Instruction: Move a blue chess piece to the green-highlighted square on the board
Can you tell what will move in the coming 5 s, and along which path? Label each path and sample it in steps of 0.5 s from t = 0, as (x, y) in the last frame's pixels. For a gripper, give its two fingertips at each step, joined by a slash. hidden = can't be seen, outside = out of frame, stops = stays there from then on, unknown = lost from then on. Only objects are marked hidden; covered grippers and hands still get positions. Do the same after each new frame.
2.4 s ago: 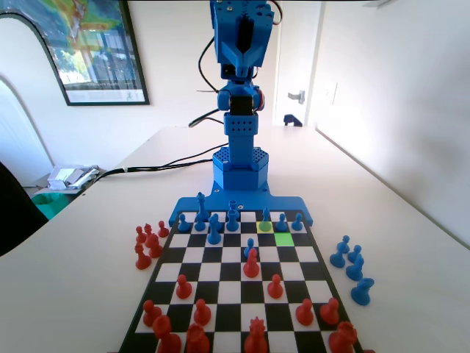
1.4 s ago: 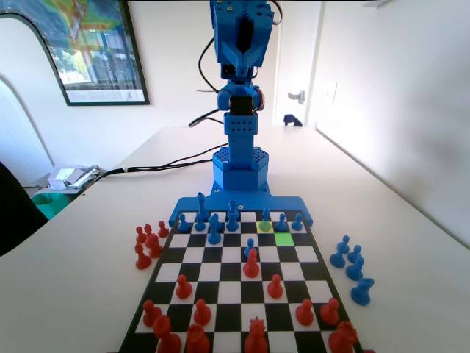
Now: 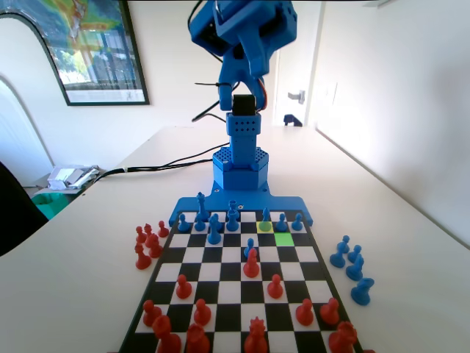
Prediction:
blue chess bishop: (265, 221) (265, 221) (265, 221) (265, 221) (265, 221) (265, 221) (265, 221) (265, 221) (269, 222) (278, 226) (287, 230)
gripper: (267, 104)/(267, 104) (256, 154)/(256, 154) (259, 197)/(258, 199) (264, 201)/(262, 205) (265, 216)/(263, 220) (268, 220)/(266, 224) (267, 226)/(266, 230) (267, 230)/(266, 235) (267, 232)/(266, 233) (267, 227)/(266, 229) (289, 235)/(288, 237)

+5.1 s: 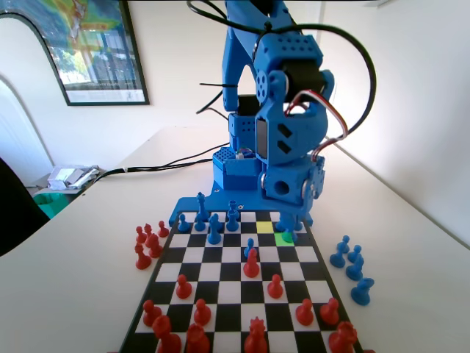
gripper: (293, 240)/(292, 241) (288, 237)/(287, 238) (287, 240)/(286, 242) (290, 248)/(287, 254) (288, 241)/(283, 248) (300, 229)/(299, 231) (303, 190)/(303, 190) (263, 117)/(263, 117) (247, 104)/(247, 104) (247, 98)/(247, 98) (250, 89)/(250, 89)

